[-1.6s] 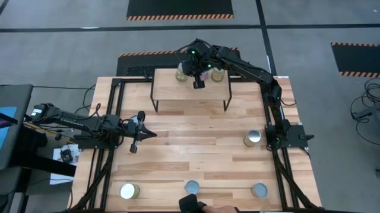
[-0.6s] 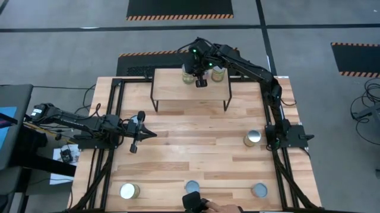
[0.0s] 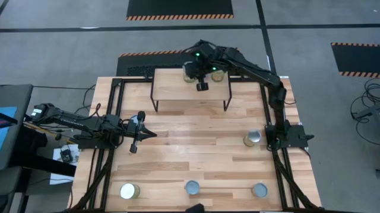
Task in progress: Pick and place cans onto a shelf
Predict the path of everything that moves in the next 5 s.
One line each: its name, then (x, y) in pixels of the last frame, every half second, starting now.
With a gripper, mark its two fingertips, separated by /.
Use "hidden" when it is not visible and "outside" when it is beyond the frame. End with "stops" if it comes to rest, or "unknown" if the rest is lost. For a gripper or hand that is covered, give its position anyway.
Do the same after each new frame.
robot's left gripper: (157, 135)/(157, 135) (157, 135)/(157, 135) (157, 135)/(157, 135) (157, 135)/(157, 135) (157, 135)/(157, 135) (157, 135)/(157, 135) (157, 135)/(157, 135) (157, 135)/(157, 135) (154, 132)/(154, 132) (146, 124)/(146, 126) (140, 120)/(141, 126)
robot's right gripper: (189, 74)/(189, 73) (198, 75)/(198, 75) (197, 69)/(197, 69) (198, 70)/(198, 69) (197, 71)/(197, 71) (194, 71)/(194, 71) (190, 77)/(190, 77) (187, 104)/(187, 104) (190, 120)/(190, 120) (193, 127)/(193, 127) (193, 130)/(193, 130)

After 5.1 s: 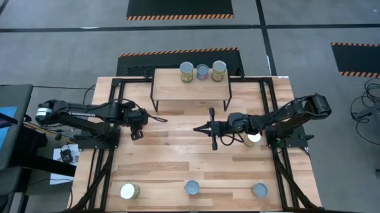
colorful fruit can: hidden hidden hidden hidden hidden hidden (136, 121) (142, 123) (164, 95) (167, 86) (169, 77)
robot's left gripper: (139, 119)/(141, 124) (139, 119)/(140, 124) (138, 117)/(140, 123) (135, 115)/(137, 120) (135, 115)/(137, 120) (136, 116)/(138, 121) (135, 119)/(135, 119) (138, 125)/(138, 125) (159, 99)/(159, 99) (161, 88)/(161, 88) (164, 78)/(164, 78)

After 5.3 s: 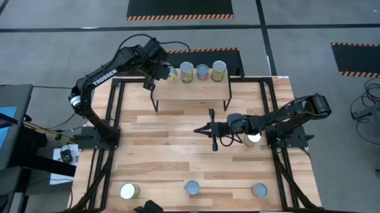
robot's left gripper: (164, 75)/(164, 75) (164, 77)/(164, 77) (164, 76)/(164, 77) (166, 74)/(165, 76) (161, 67)/(160, 69) (151, 78)/(151, 79) (151, 86)/(151, 86) (156, 104)/(156, 104) (154, 109)/(154, 109) stops
robot's right gripper: (194, 131)/(194, 131) (194, 131)/(194, 131) (194, 132)/(194, 131) (194, 133)/(194, 133) (194, 134)/(194, 134) (199, 131)/(199, 131) (203, 126)/(203, 126) (210, 130)/(210, 129) (234, 137)/(237, 133) (248, 140)/(253, 136) (247, 138)/(251, 134)

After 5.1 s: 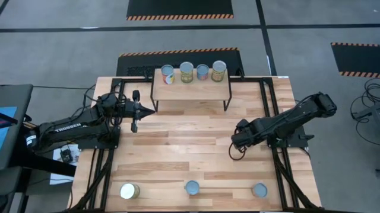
tall yellow-green can: hidden hidden (227, 134) (209, 98) (216, 85) (218, 84) stops
robot's right gripper: (247, 139)/(252, 135) (249, 137)/(250, 136) (231, 134)/(232, 134) (216, 99)/(216, 99) (220, 89)/(220, 89) (220, 88)/(220, 87) (220, 85)/(222, 81) (225, 91)/(226, 90) (231, 86)/(231, 86) (226, 86)/(226, 86) (227, 124)/(227, 124)

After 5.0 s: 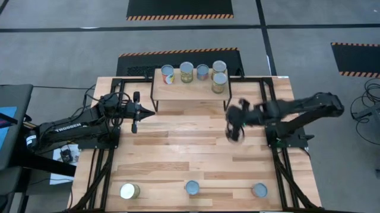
robot's right gripper: (225, 120)/(225, 120) (244, 176)/(246, 175) (249, 189)/(254, 186) (253, 191)/(258, 189) (249, 184)/(250, 183) (221, 153)/(222, 152) (199, 105)/(199, 104) (204, 92)/(203, 92) (205, 90)/(205, 89) stops

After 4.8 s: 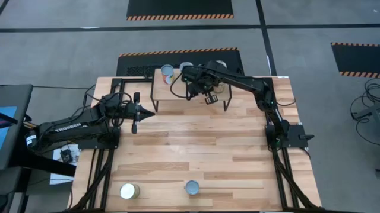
robot's left gripper: (155, 114)/(155, 114) (155, 114)/(155, 114) (155, 114)/(155, 114) (155, 114)/(155, 114) (155, 114)/(155, 114) (155, 114)/(155, 114) (155, 117)/(155, 117) (159, 129)/(159, 129) (154, 143)/(154, 143) (141, 152)/(141, 152) (129, 170)/(126, 175)
robot's right gripper: (206, 89)/(205, 87) (206, 88)/(204, 84) (195, 84)/(195, 84) (190, 83)/(190, 83) (195, 84)/(195, 83) (192, 84)/(192, 83) (186, 115)/(186, 115) (188, 138)/(188, 138) (184, 145)/(184, 145) (189, 138)/(189, 138) (190, 143)/(190, 143)

